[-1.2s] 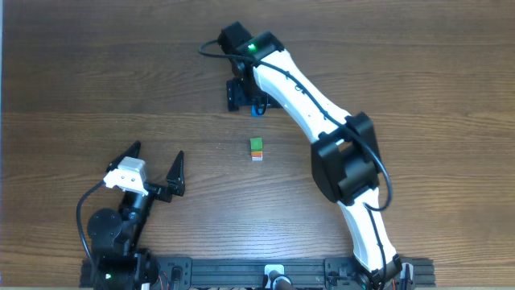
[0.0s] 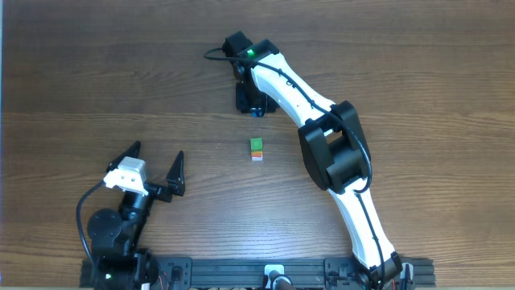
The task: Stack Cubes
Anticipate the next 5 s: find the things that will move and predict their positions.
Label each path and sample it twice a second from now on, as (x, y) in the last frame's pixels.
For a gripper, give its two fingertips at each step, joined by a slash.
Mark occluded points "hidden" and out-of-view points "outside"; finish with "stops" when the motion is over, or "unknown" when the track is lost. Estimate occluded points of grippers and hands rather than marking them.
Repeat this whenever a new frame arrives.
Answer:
blue cube: (257, 110) (257, 108) (257, 106) (257, 109) (257, 129) (255, 134) (256, 140) stops
right gripper: (250, 111)/(265, 110) (250, 109)/(265, 108) (250, 107)/(265, 106) (249, 110)/(265, 109) (249, 130)/(264, 128) (247, 134)/(262, 133) (249, 140)/(263, 139) (250, 142)/(265, 140) (250, 142)/(265, 140) (250, 142)/(265, 140) (264, 123)/(288, 123)

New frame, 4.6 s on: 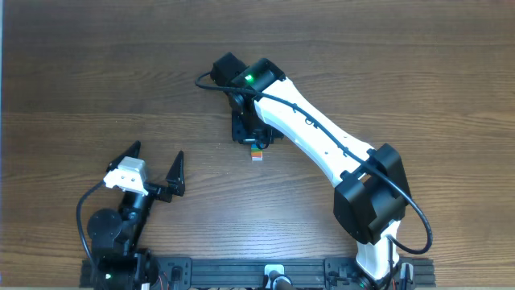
right gripper: (250, 142)/(265, 140) (267, 118)/(294, 118) (284, 95)/(323, 97) (300, 71)/(352, 75) (349, 98)/(401, 105) (366, 122)/(416, 123) (358, 139)/(408, 138) (355, 144)/(403, 144) stops

